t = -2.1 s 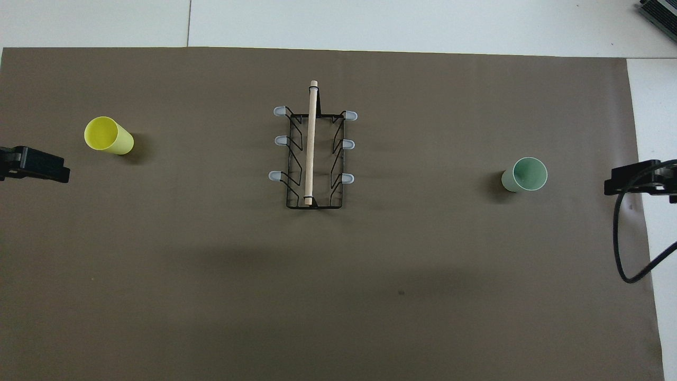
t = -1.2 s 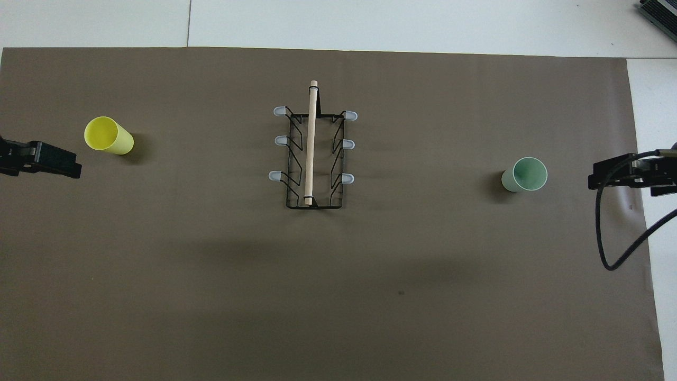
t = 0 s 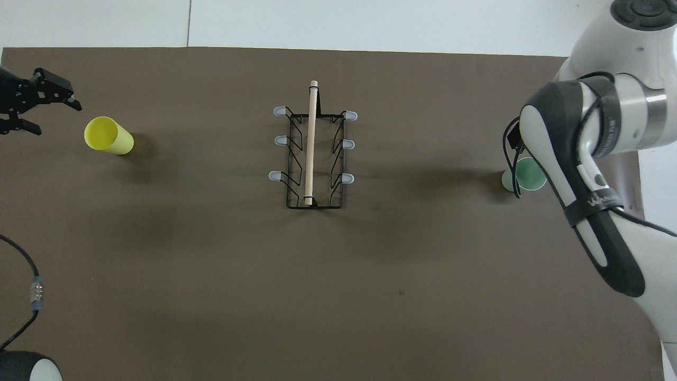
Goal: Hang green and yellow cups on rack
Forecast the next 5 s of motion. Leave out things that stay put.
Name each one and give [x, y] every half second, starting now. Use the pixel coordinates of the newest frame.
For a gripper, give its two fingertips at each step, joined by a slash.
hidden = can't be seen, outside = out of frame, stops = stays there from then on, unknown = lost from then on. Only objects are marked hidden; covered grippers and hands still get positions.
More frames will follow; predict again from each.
yellow cup: [109, 135] [109, 135] [109, 135] [109, 135] [109, 135] [109, 134] [105, 127] [93, 117] [94, 125] [132, 137] [169, 131]
green cup: [525, 175] [525, 175] [525, 175] [525, 175] [526, 175] [529, 174] [530, 172] [523, 169] [510, 169] [459, 138] [447, 127]
robot's left gripper: [76, 106]/[38, 129] [75, 99]/[52, 132] [74, 105]/[65, 142] [82, 122]/[84, 158] [88, 125]/[100, 157] [104, 123]/[120, 153] [110, 120]/[123, 142] [96, 105]/[108, 132] [93, 109]/[97, 142] [138, 120]/[125, 150] [174, 99]/[150, 122]
robot's right gripper: [564, 137]/[521, 148] [526, 137]/[504, 172] [506, 147]/[507, 184] [507, 158]/[514, 194] [512, 164]/[519, 200] [520, 156]/[527, 192] [525, 157]/[531, 184] [515, 151]/[514, 179] [499, 150]/[488, 177] [479, 134]/[459, 160] [459, 119]/[434, 142]

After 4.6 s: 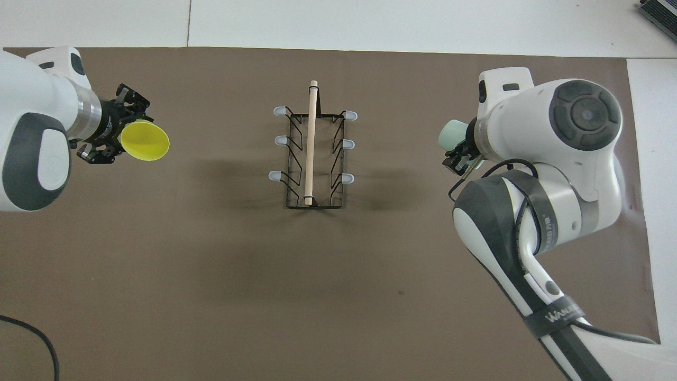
yellow cup: [144, 140] [180, 128] [208, 113] [221, 120] [241, 147] [239, 153] [255, 163] [265, 171] [275, 178] [279, 181] [280, 182]
green cup: [459, 138] [442, 122] [428, 111] [419, 119] [403, 133] [381, 154] [365, 165] [360, 168] [354, 171] [350, 174] [347, 176]
robot's left gripper: [148, 118]/[130, 146] [184, 92]/[158, 113] [215, 91]/[187, 110] [240, 104]/[213, 125] [253, 132]/[225, 151] [251, 136]/[224, 156] [268, 147]/[242, 165] [278, 152]/[249, 170] [286, 152]/[249, 176] [280, 146]/[239, 163] [240, 118]/[194, 129]
robot's right gripper: [474, 129]/[452, 154] [452, 113]/[427, 136] [432, 103]/[408, 124] [428, 109]/[406, 128] [404, 118]/[383, 135] [381, 139]/[363, 160] [365, 149]/[353, 172] [362, 152]/[352, 175] [352, 157]/[342, 180] [353, 155]/[341, 178] [346, 160]/[333, 183]

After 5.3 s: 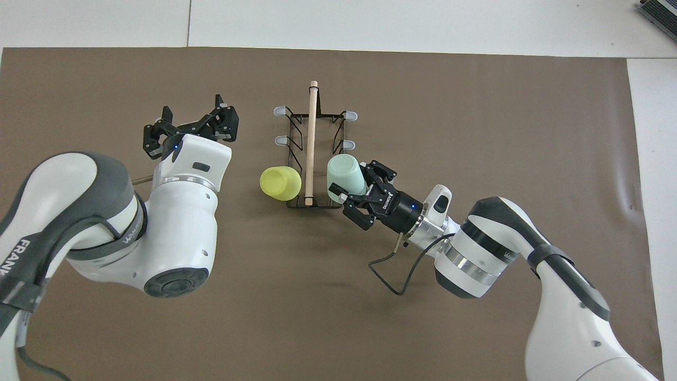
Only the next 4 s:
robot's left gripper: [214, 96]/[167, 108] [194, 70]/[146, 84] [175, 60]/[123, 70] [159, 75]/[103, 76] [122, 112]/[66, 109] [84, 162]/[29, 160] [70, 179]/[12, 176] [78, 181]/[20, 176] [80, 182]/[22, 177]
robot's right gripper: [344, 162]/[331, 185] [352, 165]/[332, 194] [380, 143]/[352, 172] [428, 127]/[401, 165] [491, 105]/[471, 150] [547, 112]/[534, 159] [565, 121]/[534, 159] [591, 140]/[545, 158] [624, 169]/[570, 174]

